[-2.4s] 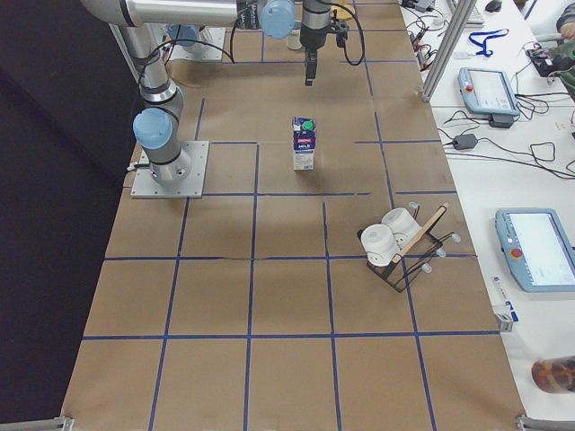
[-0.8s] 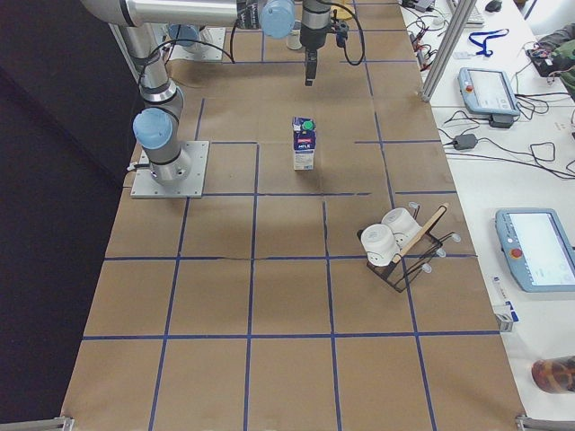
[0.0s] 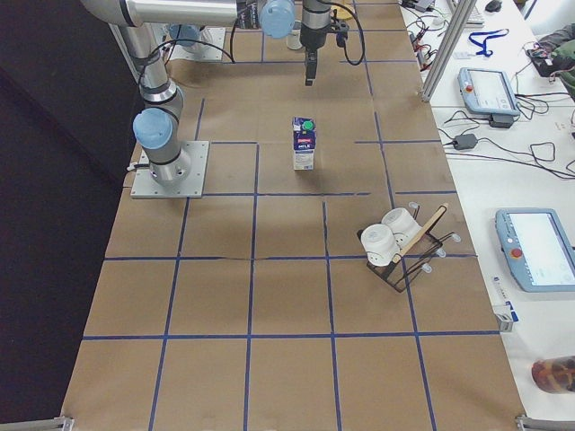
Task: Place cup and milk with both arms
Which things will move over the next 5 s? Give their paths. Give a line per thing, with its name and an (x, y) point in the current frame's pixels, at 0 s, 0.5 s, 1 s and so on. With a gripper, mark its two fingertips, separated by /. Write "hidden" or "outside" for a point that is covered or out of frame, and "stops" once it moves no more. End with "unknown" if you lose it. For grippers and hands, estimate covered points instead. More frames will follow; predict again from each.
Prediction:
white mug: (296, 39) (296, 39) (296, 39) (296, 39) (296, 39) (296, 39) (296, 39) (306, 40) (318, 41) (330, 43) (339, 57)
robot's left gripper: outside/(301, 1) outside/(301, 4) outside/(299, 10) (301, 8)/(298, 18) (299, 13)/(297, 23) (298, 18)/(296, 27) (296, 24)/(295, 28) (297, 25)/(297, 25) (311, 23)/(311, 24) (330, 31)/(330, 31) (346, 54)/(346, 54)

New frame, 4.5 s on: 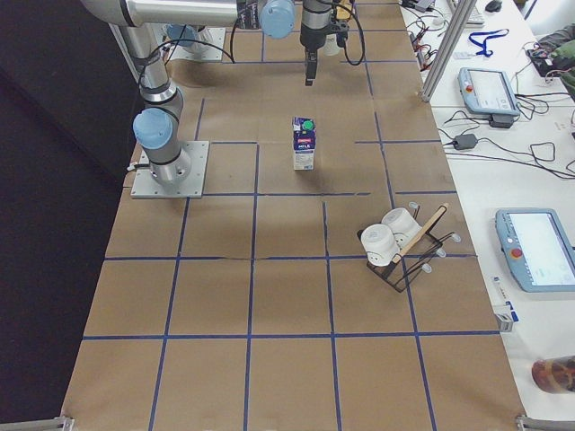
white mug: (331, 43) (339, 58) (347, 72) (351, 80) stops
robot's left gripper: (330, 31)/(330, 31) (347, 54)/(347, 55) (352, 68)/(352, 69) (347, 69)/(347, 69) (347, 69)/(347, 70) (346, 68)/(346, 72) (346, 59)/(346, 71) (343, 38)/(343, 50) (323, 7)/(323, 19) outside/(298, 5) outside/(296, 7)
robot's right gripper: (308, 67)/(308, 85) (308, 67)/(308, 85) (308, 67)/(309, 85) (308, 68)/(309, 86) (308, 68)/(308, 86) (308, 68)/(308, 86) (308, 68)/(308, 85) (308, 68)/(308, 86) (304, 76)/(307, 94) (298, 93)/(300, 113) (304, 104)/(307, 123)

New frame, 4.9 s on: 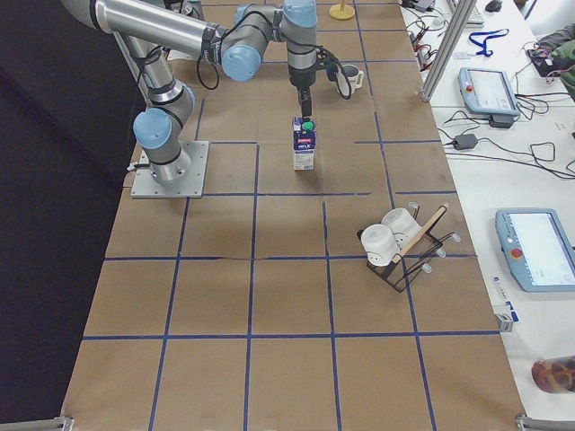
blue and white milk carton: (304, 144) (304, 144) (304, 144) (304, 144) (305, 143) (310, 140) (317, 132) (329, 117) (342, 101) (355, 85) (357, 82)
robot's right gripper: (303, 103)/(306, 122) (310, 110)/(314, 130) (311, 118)/(314, 138) (308, 121)/(311, 140) (309, 127)/(311, 139) (312, 127)/(313, 136) (319, 115)/(321, 125) (339, 99)/(341, 108) (367, 81)/(368, 89) (367, 66)/(367, 73) (365, 67)/(365, 74)

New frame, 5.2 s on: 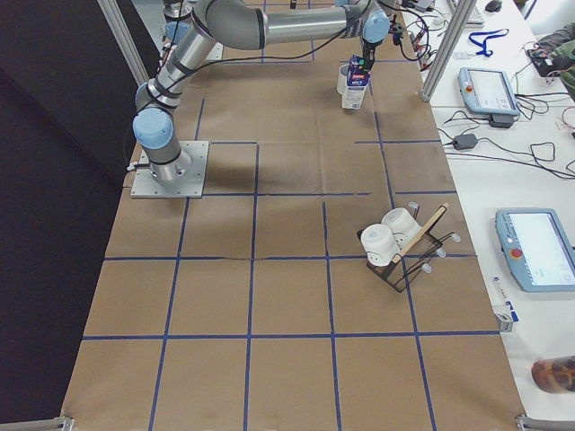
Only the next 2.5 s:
robot's right gripper: (363, 68)/(363, 76) (361, 69)/(362, 78) (363, 60)/(365, 75) (365, 54)/(369, 68) (343, 52)/(347, 67) (310, 59)/(313, 75)

